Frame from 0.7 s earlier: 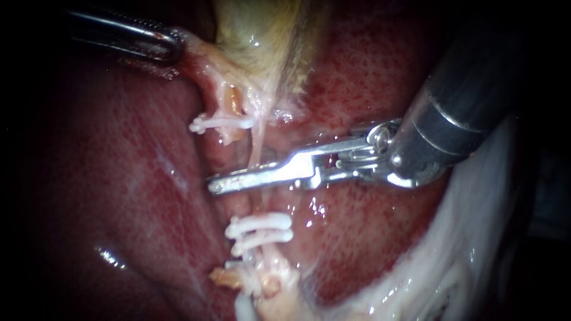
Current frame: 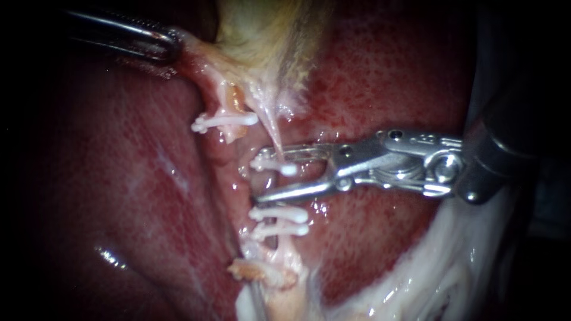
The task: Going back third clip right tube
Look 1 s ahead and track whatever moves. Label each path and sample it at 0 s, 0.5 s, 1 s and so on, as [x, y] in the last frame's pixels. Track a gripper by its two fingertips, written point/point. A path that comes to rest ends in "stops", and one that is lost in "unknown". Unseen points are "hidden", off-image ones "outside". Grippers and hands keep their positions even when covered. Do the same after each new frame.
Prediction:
left gripper: [179, 44]/[173, 71] [178, 44]/[172, 73] [200, 61]/[193, 87]
right gripper: [259, 153]/[255, 200] [309, 156]/[312, 210] [340, 145]/[343, 204]

